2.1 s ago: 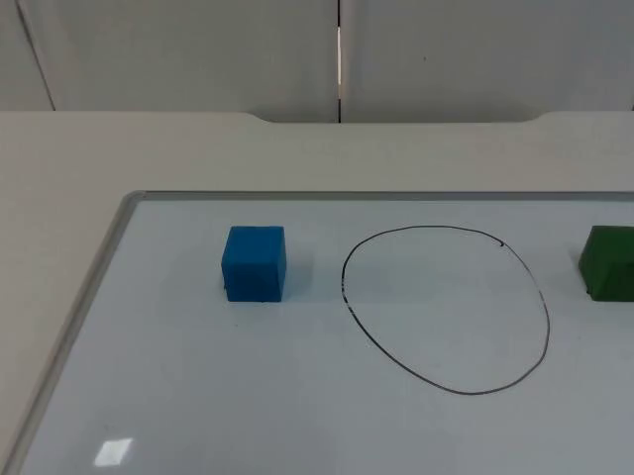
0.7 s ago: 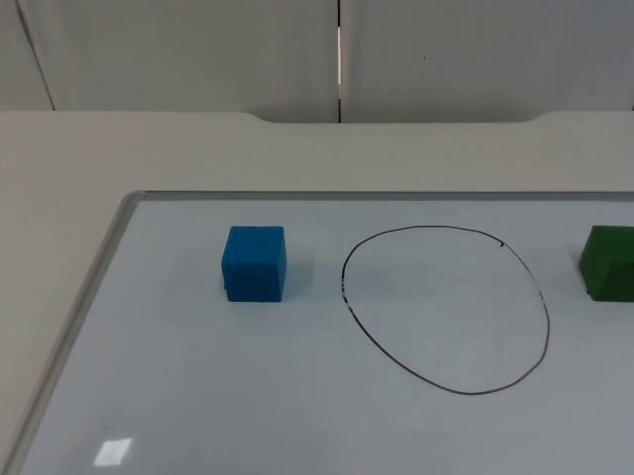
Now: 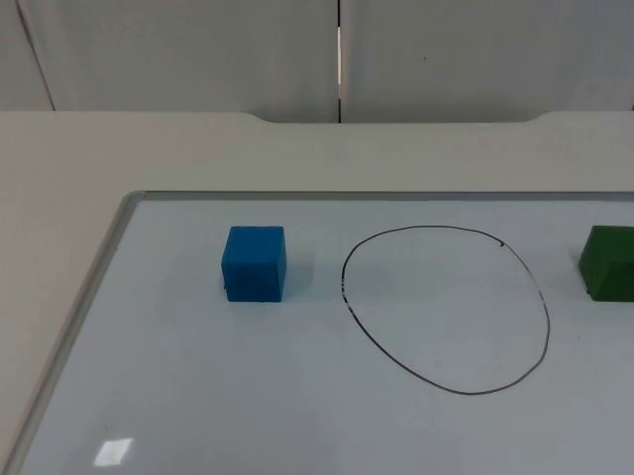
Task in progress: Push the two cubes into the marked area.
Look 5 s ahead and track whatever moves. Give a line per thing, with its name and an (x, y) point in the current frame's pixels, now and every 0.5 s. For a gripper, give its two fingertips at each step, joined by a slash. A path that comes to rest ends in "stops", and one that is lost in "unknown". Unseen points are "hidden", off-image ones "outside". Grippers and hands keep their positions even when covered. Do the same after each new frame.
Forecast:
robot's left gripper: outside outside outside outside outside outside outside (27, 258)/(27, 258) (43, 245)/(43, 245) (71, 258)/(71, 258) (152, 233)/(152, 233)

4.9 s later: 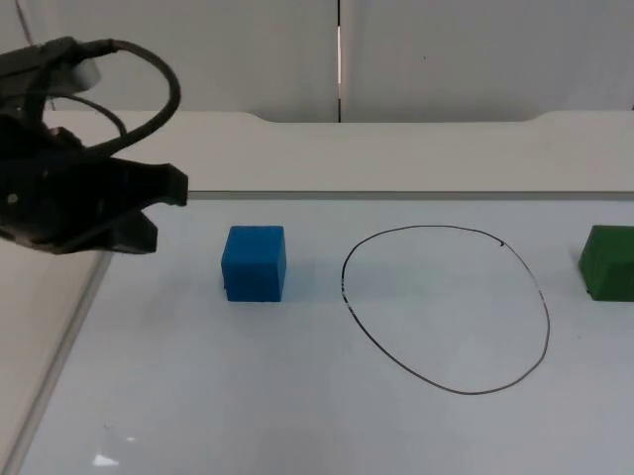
blue cube: (254, 263) (254, 263) (255, 263) (261, 263) (275, 263) (289, 264) (309, 266) (317, 267) (331, 269) (346, 271) (362, 274)
robot's left gripper: (142, 240)/(142, 240) (190, 233)/(190, 233) (202, 272)/(202, 272) (234, 275)/(234, 275) (235, 268)/(235, 268) (252, 264)/(252, 264) (272, 268)/(272, 268) (283, 266)/(283, 266) (299, 264)/(299, 264) (315, 273)/(315, 273) (326, 274)/(326, 274)

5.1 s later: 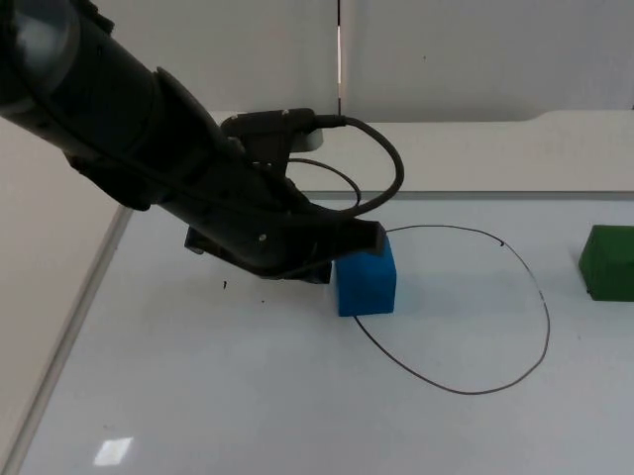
blue cube: (365, 274) (370, 276) (386, 276) (408, 277) stops
robot's left gripper: (326, 274)/(326, 274) (334, 273)/(334, 273) (346, 277)/(346, 277) (372, 291)/(372, 291) (374, 287)/(374, 287) (309, 234)/(309, 234) (239, 138)/(239, 138) (206, 54)/(206, 54) (86, 66)/(86, 66) (31, 18)/(31, 18) outside

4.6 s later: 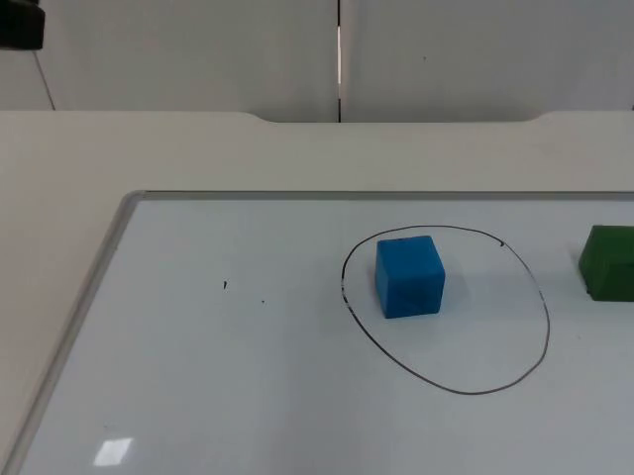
robot's left gripper: (23, 10)/(23, 10) outside outside outside stops

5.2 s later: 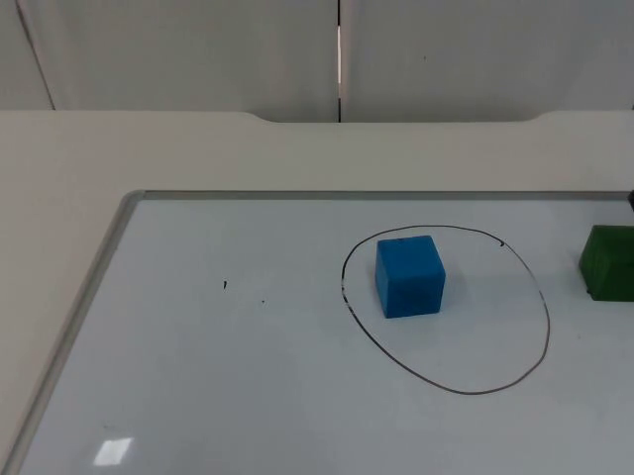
green cube: (622, 263) (622, 263) (622, 263) (600, 264) (582, 264) (578, 265) (561, 267) (524, 272) (500, 274) (475, 276) (473, 277)
robot's right gripper: outside outside outside outside outside outside (624, 268)/(624, 268) (577, 269)/(577, 269) (565, 267)/(565, 267) (532, 259)/(532, 259) (539, 260)/(539, 260)

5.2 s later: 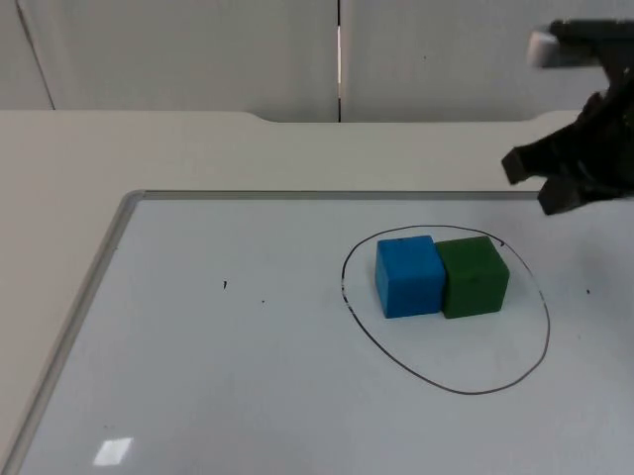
robot's right gripper: (574, 203)/(574, 203) outside outside stops

